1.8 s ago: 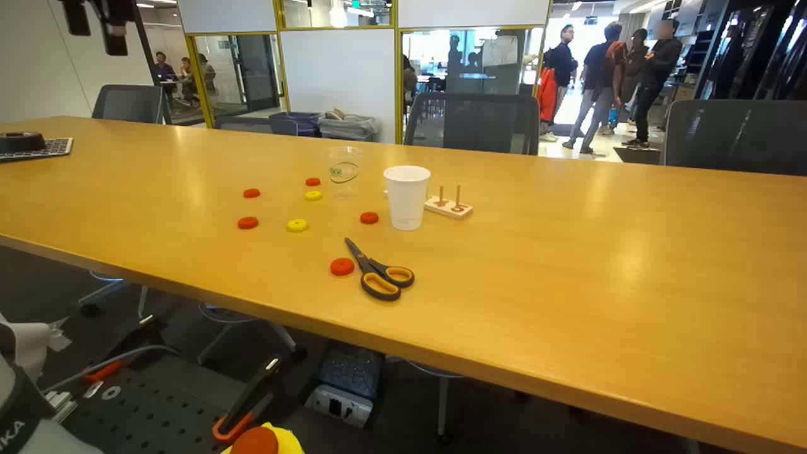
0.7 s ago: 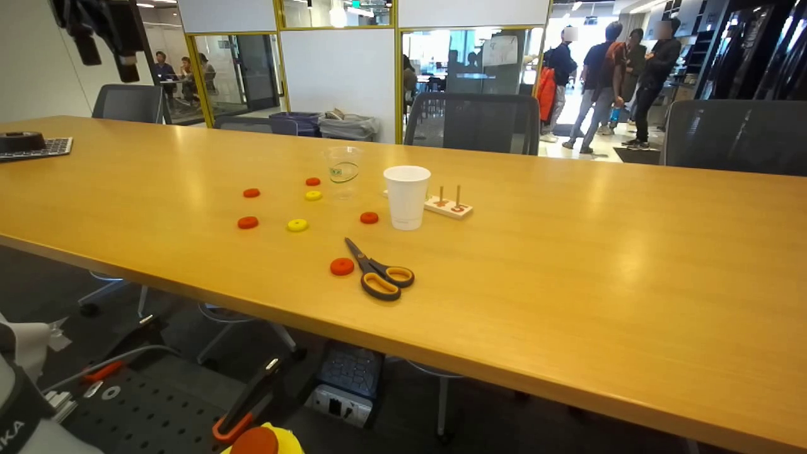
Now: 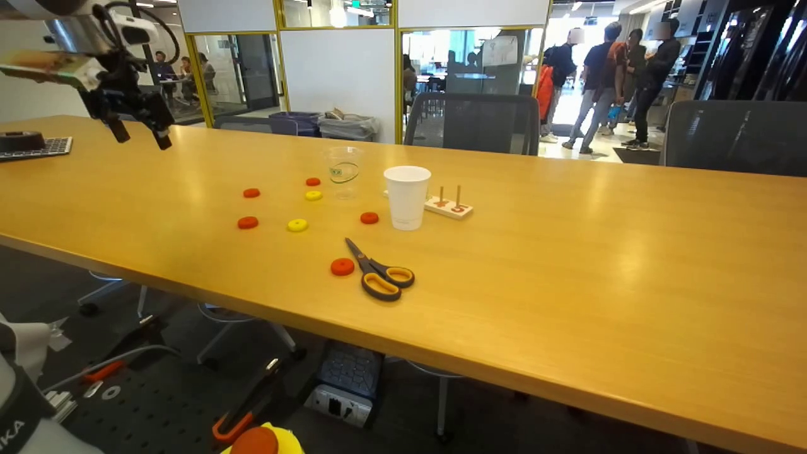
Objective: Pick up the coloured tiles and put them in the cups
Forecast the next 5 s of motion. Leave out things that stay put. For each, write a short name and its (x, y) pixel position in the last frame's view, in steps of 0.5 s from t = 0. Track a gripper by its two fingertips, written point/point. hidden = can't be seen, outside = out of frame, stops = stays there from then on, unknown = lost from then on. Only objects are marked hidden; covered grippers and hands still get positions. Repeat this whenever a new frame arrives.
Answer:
red round tile: (251, 193) (251, 193) (251, 193) (251, 193) (251, 193) (251, 193) (251, 193) (251, 193) (261, 189) (299, 158) (336, 137)
gripper: (166, 146)/(127, 141) (196, 168)/(158, 170) (238, 181)/(204, 184) (256, 185)/(225, 188) (261, 188)/(231, 189) (263, 187)/(233, 184) (265, 193)/(236, 189) (262, 196)/(240, 192) (266, 194)/(253, 192) (304, 161)/(292, 159) (349, 135)/(337, 133)

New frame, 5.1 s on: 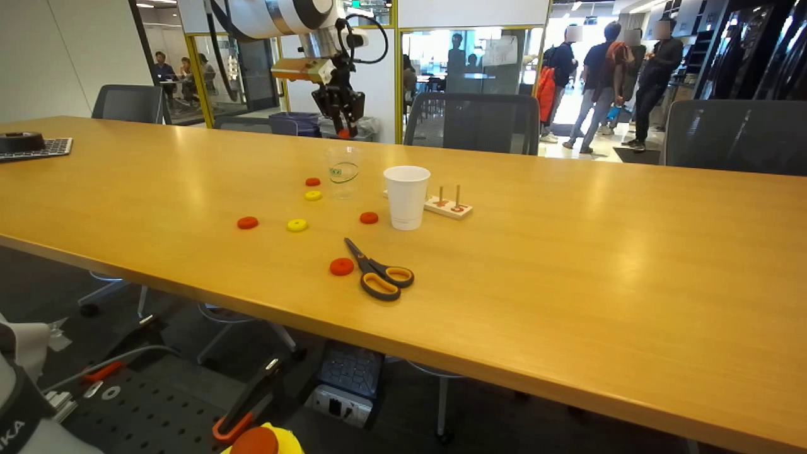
red round tile: (344, 134) (344, 142) (346, 179) (343, 193) stops
gripper: (354, 136)/(342, 134) (353, 145)/(341, 143) (355, 149)/(335, 146) (353, 140)/(327, 137) (324, 151)/(307, 147) (305, 174)/(294, 167) (316, 188)/(306, 175) (317, 197)/(307, 184) (314, 202)/(304, 190) (318, 202)/(306, 190) (321, 201)/(310, 190)

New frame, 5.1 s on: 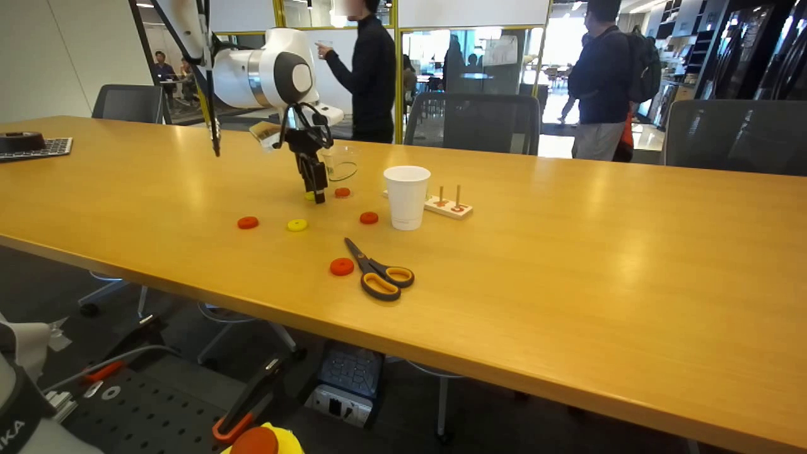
yellow round tile: (313, 195) (313, 195) (317, 185) (335, 164) (369, 151) (402, 154) (411, 161) (411, 164) hidden hidden hidden
gripper: (321, 202)/(311, 193) (321, 199)/(315, 193) (322, 192)/(314, 188) (337, 168)/(326, 164) (379, 154)/(367, 151) (418, 155)/(405, 153) (421, 163)/(409, 161) (423, 166)/(408, 165) (418, 145)/(392, 143) (367, 130)/(346, 124) (312, 134)/(306, 130)

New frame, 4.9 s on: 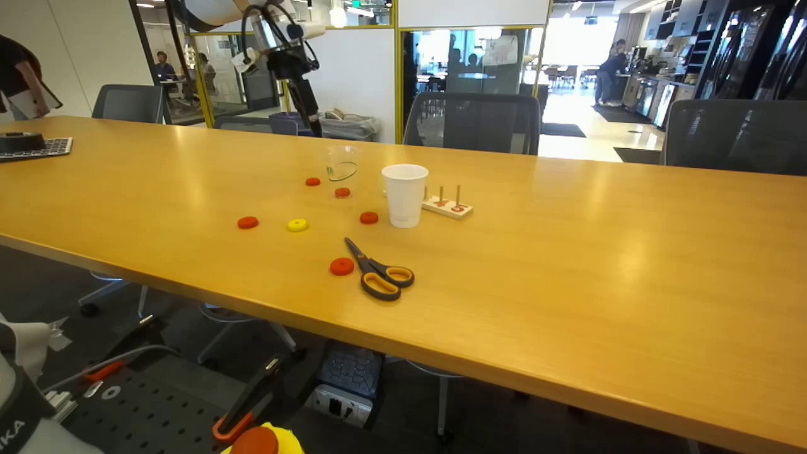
red round tile: (313, 182) (313, 182) (313, 182) (313, 182) (313, 182) (313, 182) (313, 182) (315, 173) (319, 155) (331, 139) (339, 145)
gripper: (319, 132)/(311, 128) (284, 147)/(288, 142) (289, 160)/(293, 152) (301, 173)/(306, 164) (311, 182)/(316, 172) (315, 183)/(319, 174) (315, 186)/(320, 177) (318, 184)/(320, 180) (324, 158)/(326, 153) (343, 131)/(343, 127) (351, 143)/(350, 140)

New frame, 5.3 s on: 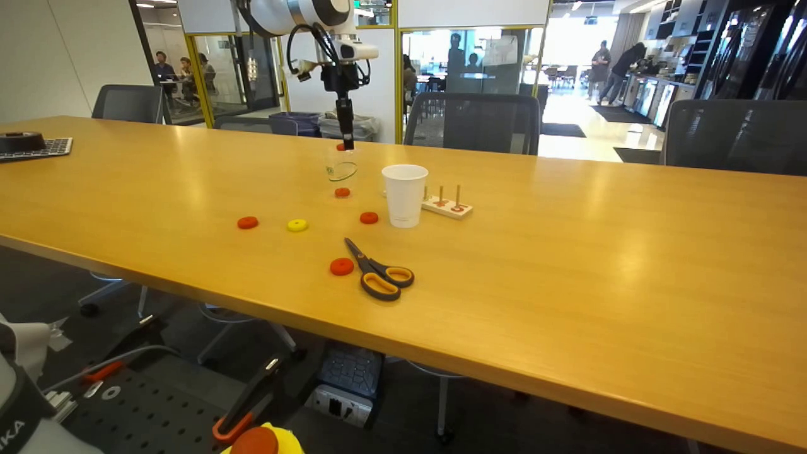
red round tile: (343, 148) (349, 186) stops
yellow round tile: (298, 224) (298, 224) (298, 224) (298, 224) (298, 224) (298, 224) (298, 224) (298, 224) (298, 224) (298, 223) (313, 203)
gripper: (350, 150)/(350, 146) (352, 150)/(351, 144) (343, 137)/(343, 132) (296, 151)/(299, 145) (285, 187)/(290, 174) (297, 213)/(302, 197) (296, 223)/(302, 206) (293, 225)/(302, 208) (294, 229)/(301, 213) (297, 228)/(300, 220) (311, 212)/(314, 204)

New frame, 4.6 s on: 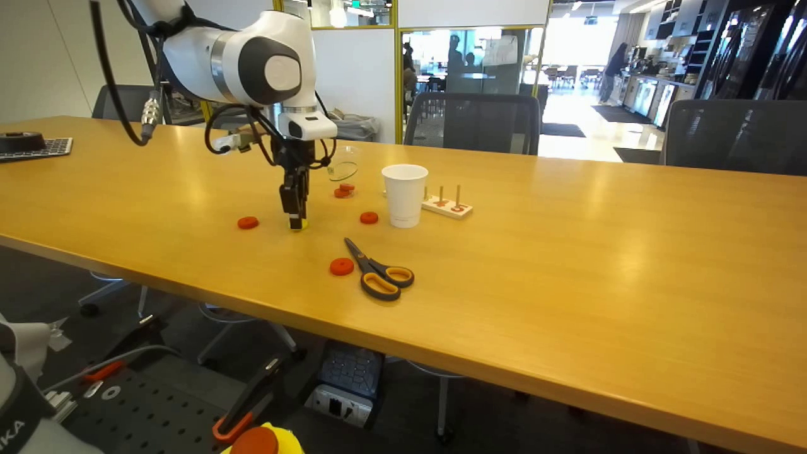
yellow round tile: (298, 223) (319, 196) (368, 148) (394, 149) (405, 158) hidden hidden hidden hidden hidden hidden
gripper: (297, 228)/(300, 220) (318, 200)/(320, 192) (371, 150)/(369, 143) (398, 151)/(394, 145) (408, 159)/(404, 154) (417, 167)/(407, 157) (440, 169)/(421, 157) (420, 188)/(402, 172) (390, 229)/(374, 208) (373, 255)/(359, 232) (353, 270)/(341, 245)

